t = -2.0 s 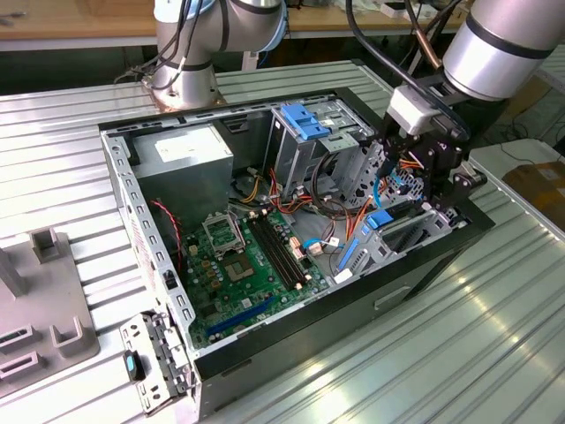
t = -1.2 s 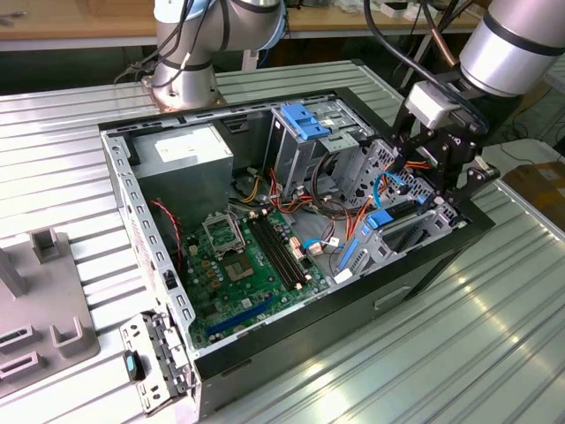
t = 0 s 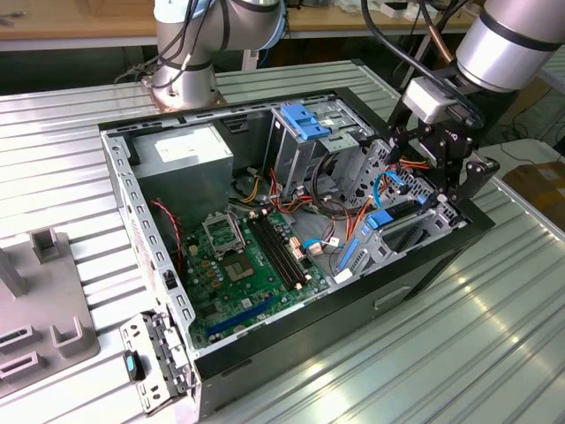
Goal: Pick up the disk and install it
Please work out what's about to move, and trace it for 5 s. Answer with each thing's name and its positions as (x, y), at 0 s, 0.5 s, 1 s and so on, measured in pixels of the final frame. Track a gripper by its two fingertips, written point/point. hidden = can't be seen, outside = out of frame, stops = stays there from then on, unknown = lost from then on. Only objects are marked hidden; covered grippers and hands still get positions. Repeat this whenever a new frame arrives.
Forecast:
gripper: (395, 161)/(430, 202) (397, 171)/(418, 195) (398, 172)/(415, 192) (398, 171)/(415, 191) (398, 171)/(416, 191) (399, 170)/(416, 190) (397, 170)/(415, 191) (397, 172)/(413, 190) (403, 180)/(406, 183) (405, 183)/(407, 186) (406, 189)/(409, 192)

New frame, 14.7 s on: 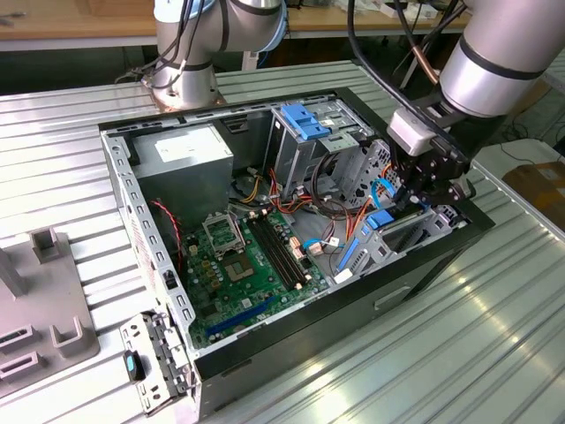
gripper: (403, 199)/(406, 202) (402, 201)/(405, 204) (402, 202)/(404, 205) (397, 190)/(414, 210) (400, 177)/(418, 197) (401, 167)/(420, 187) (402, 165)/(421, 185) (409, 162)/(428, 181) (422, 157)/(441, 175) (422, 156)/(441, 174) (408, 161)/(427, 180)

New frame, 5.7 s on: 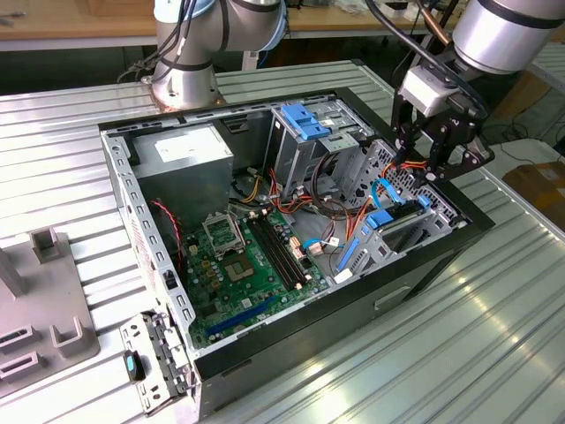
gripper: (403, 163)/(422, 183) (402, 164)/(421, 183) (401, 164)/(420, 183) (402, 163)/(422, 182) (401, 162)/(422, 180) (405, 161)/(427, 177) (412, 158)/(435, 173) (415, 157)/(438, 171) (418, 156)/(442, 169) stops

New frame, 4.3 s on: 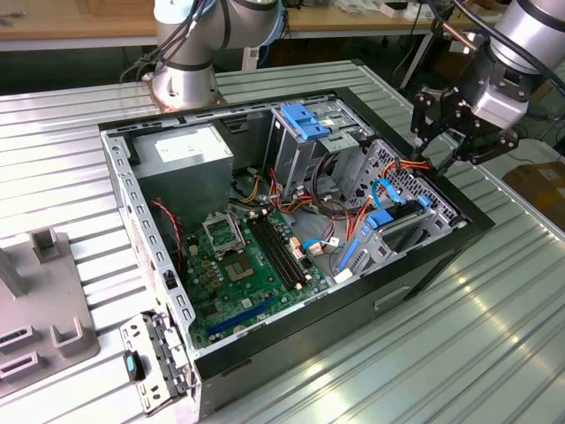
gripper: (420, 156)/(444, 167) (419, 157)/(443, 167) (422, 157)/(445, 165) (424, 157)/(447, 164) (425, 157)/(448, 163) (424, 158)/(448, 164) (428, 162)/(452, 167) (425, 161)/(449, 166) (426, 160)/(451, 165) (425, 160)/(449, 164) (431, 162)/(442, 164)

